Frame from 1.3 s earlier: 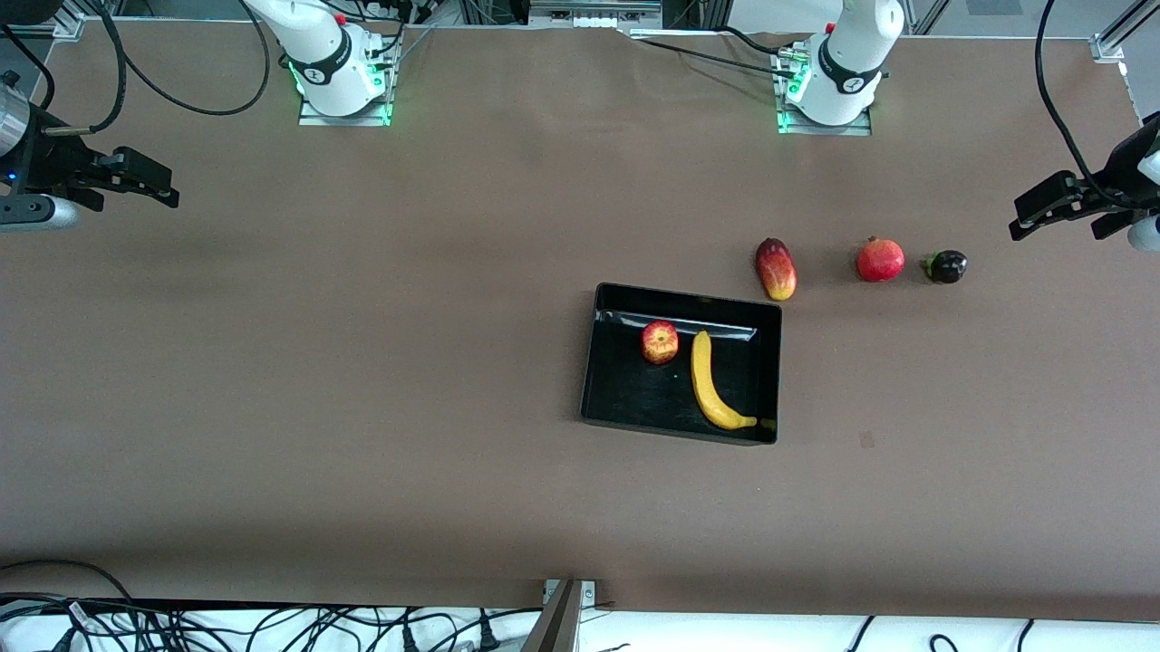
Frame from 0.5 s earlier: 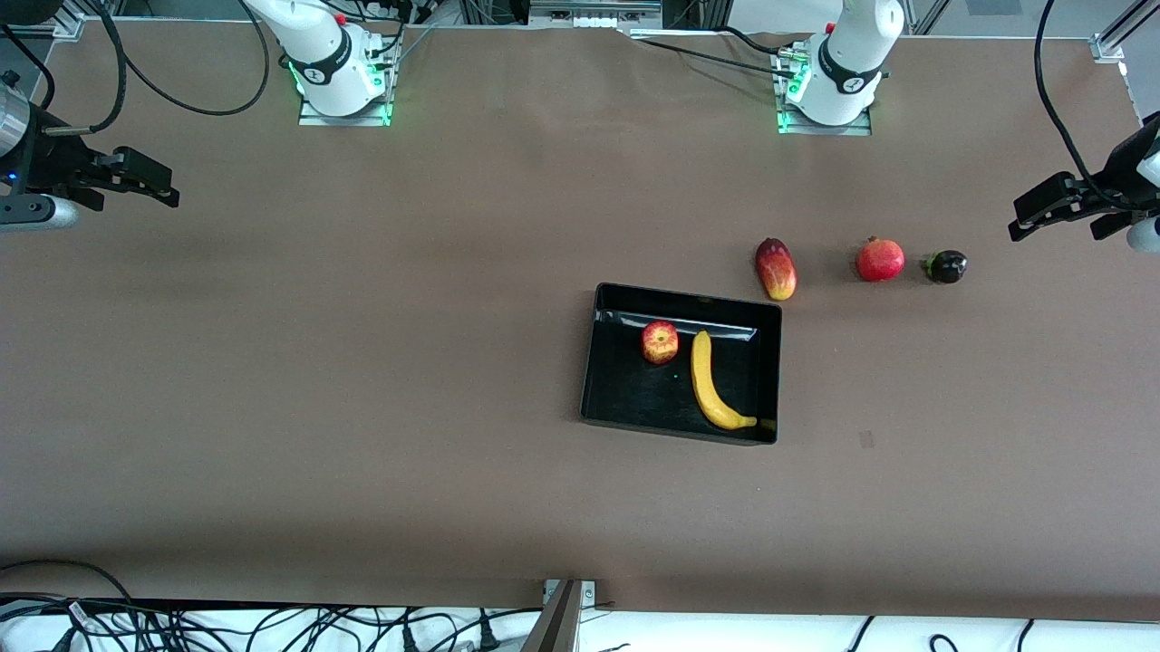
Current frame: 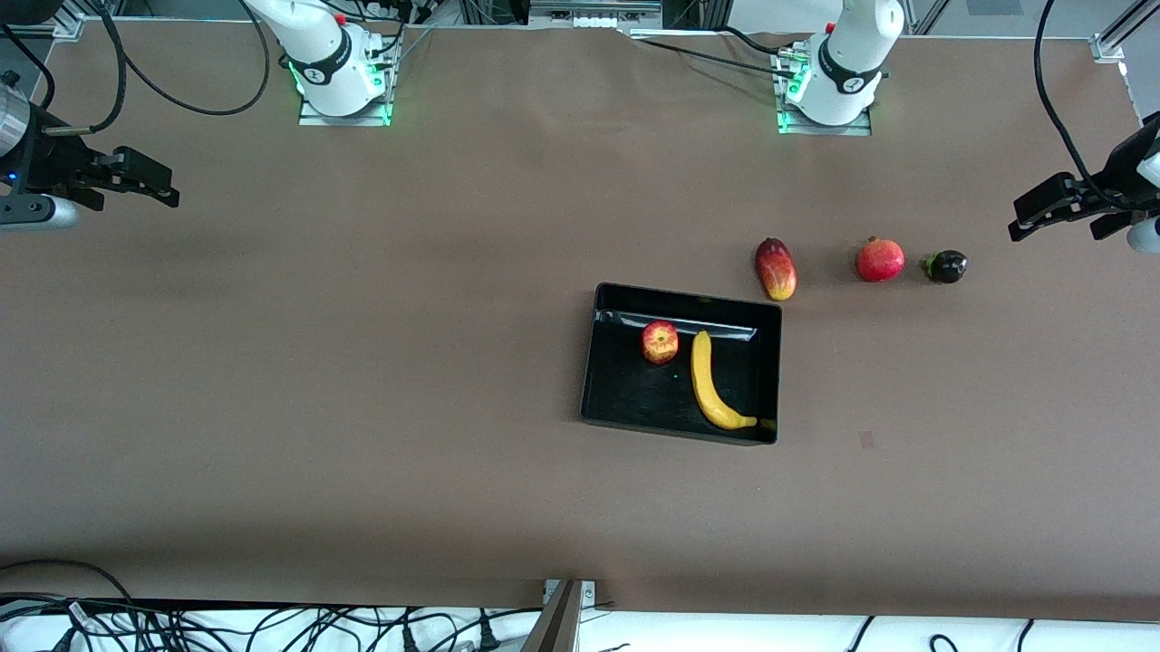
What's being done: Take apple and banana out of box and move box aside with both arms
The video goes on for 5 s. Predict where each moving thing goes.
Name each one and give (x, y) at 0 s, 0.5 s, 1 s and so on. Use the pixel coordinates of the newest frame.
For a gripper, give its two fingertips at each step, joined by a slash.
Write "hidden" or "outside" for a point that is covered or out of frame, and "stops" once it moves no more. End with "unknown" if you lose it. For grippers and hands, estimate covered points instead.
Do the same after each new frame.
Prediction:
robot's left gripper: (1014, 235)/(1090, 233) (1012, 237)/(1087, 235) (1010, 237)/(1085, 236) (1010, 238)/(1085, 236) (954, 284)/(1019, 272) (826, 348)/(882, 329) (747, 355)/(798, 335) (670, 348)/(719, 335) (644, 352)/(692, 341) (631, 352)/(677, 340) (633, 341)/(677, 330)

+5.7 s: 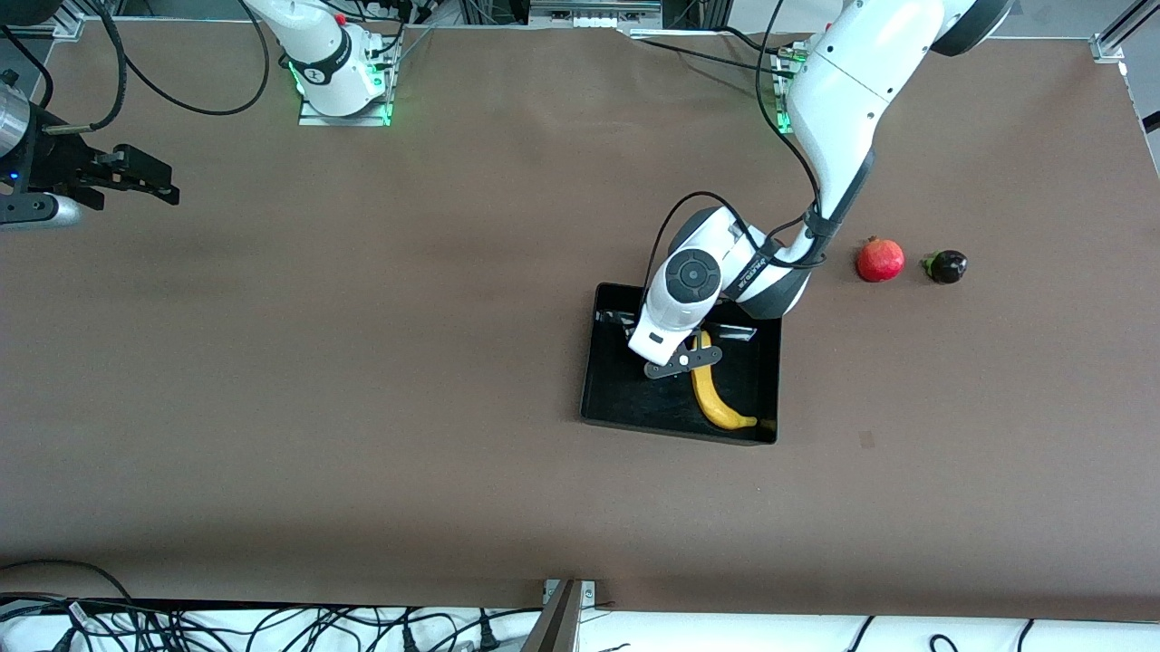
red-yellow apple: hidden hidden (754, 382) (865, 391) hidden hidden (868, 379) stops
robot's left gripper: (640, 340)/(669, 332) (647, 349)/(677, 341) (717, 374)/(749, 362) (839, 382)/(872, 377) (849, 371)/(881, 371) (845, 371)/(878, 371) (844, 373)/(893, 372) (808, 374)/(862, 366) (739, 382)/(788, 365) (708, 397)/(753, 376) (687, 389)/(729, 367)

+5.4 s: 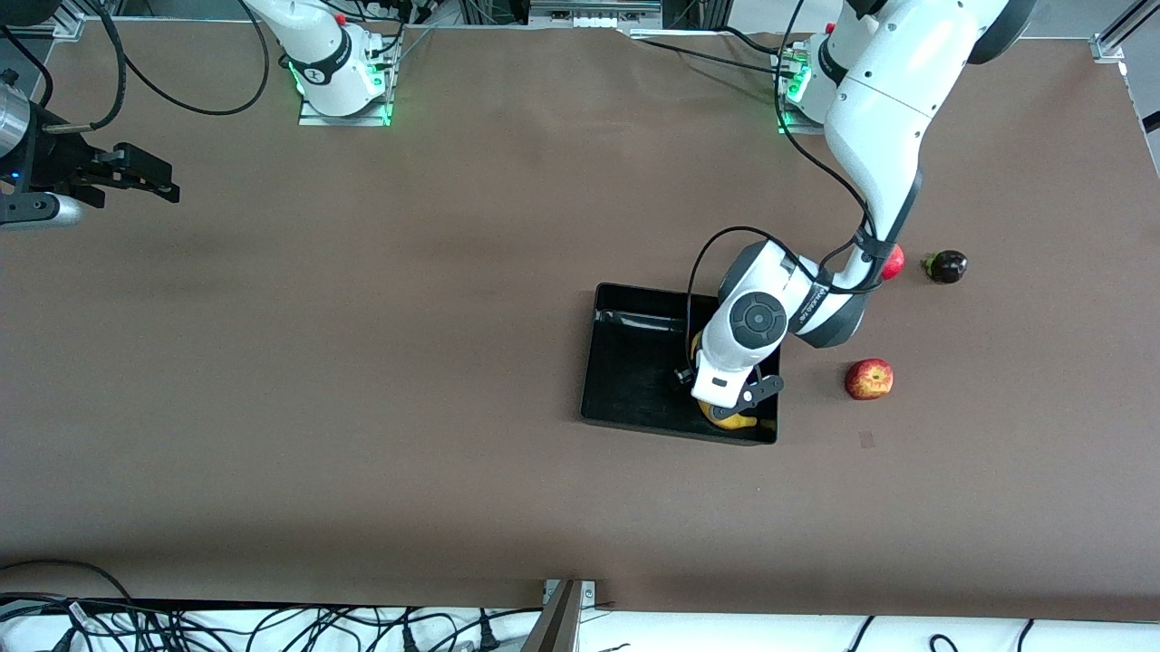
yellow banana: (714, 388) (714, 383) (714, 377) (721, 373) (817, 363) (927, 365) (936, 374) stops
black rectangular box: (681, 362) (687, 362) (693, 362) (696, 362) (696, 362) (696, 362) (696, 362) (693, 364) (687, 367) (681, 370) (606, 379)
robot's left gripper: (680, 381)/(720, 360) (685, 376)/(713, 362) (689, 374)/(705, 366) (700, 374)/(716, 365) (764, 358)/(783, 352) (902, 353)/(923, 353) (922, 363)/(940, 365) (907, 363)/(926, 366) (913, 364)/(941, 368) (930, 356)/(984, 364) (931, 323)/(991, 327)
robot's right gripper: (105, 200)/(174, 196) (105, 200)/(174, 196) (105, 200)/(174, 196) (109, 193)/(178, 188) (128, 194)/(197, 186) (206, 234)/(270, 219) (402, 331)/(460, 324) (544, 336)/(597, 331) (578, 353)/(612, 351) (594, 355)/(596, 355) (522, 360)/(525, 360)

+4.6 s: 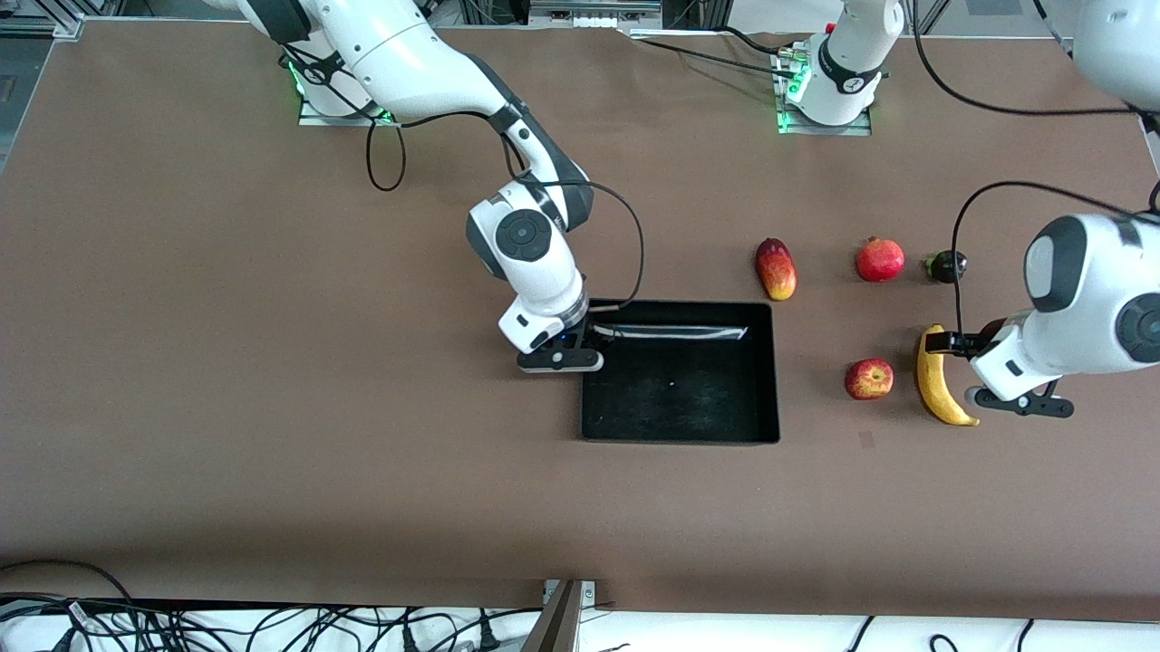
black rectangular box: (680, 371) (577, 382) (434, 359) (369, 341) stops
robot's left gripper: (931, 348)/(987, 355) (938, 309)/(1003, 313) (959, 282)/(1032, 284) (953, 277)/(1027, 279) (954, 277)/(1027, 279) (955, 278)/(1028, 279) (952, 278)/(1024, 280) (953, 279)/(1024, 280) (951, 280)/(1021, 279) (965, 282)/(1035, 279) (966, 282)/(1036, 279)
robot's right gripper: (583, 359)/(585, 359) (484, 359)/(487, 359) (330, 339)/(333, 339) (276, 329)/(278, 329) (278, 325)/(281, 325) (272, 325)/(281, 324) (256, 320)/(295, 317) (191, 297)/(246, 290) (80, 263)/(152, 257) (60, 248)/(136, 242) (50, 259)/(123, 257)

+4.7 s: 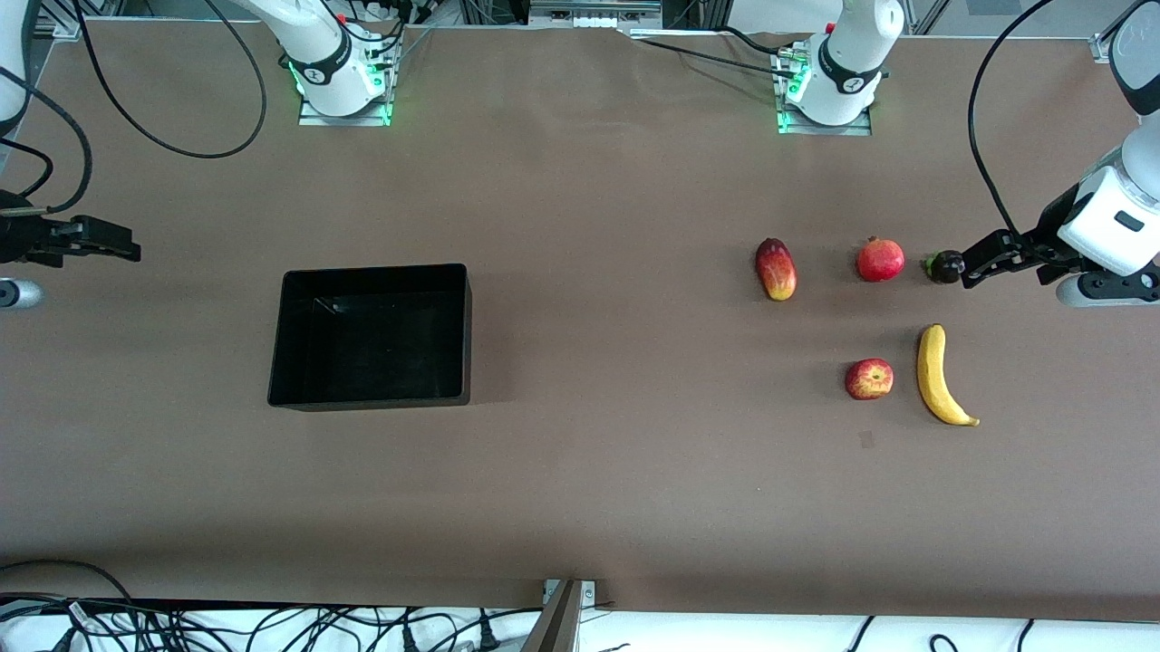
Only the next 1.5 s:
robot's right gripper: (63, 258)/(135, 253) (66, 240)/(138, 240) (41, 218)/(116, 220) (45, 207)/(120, 208)

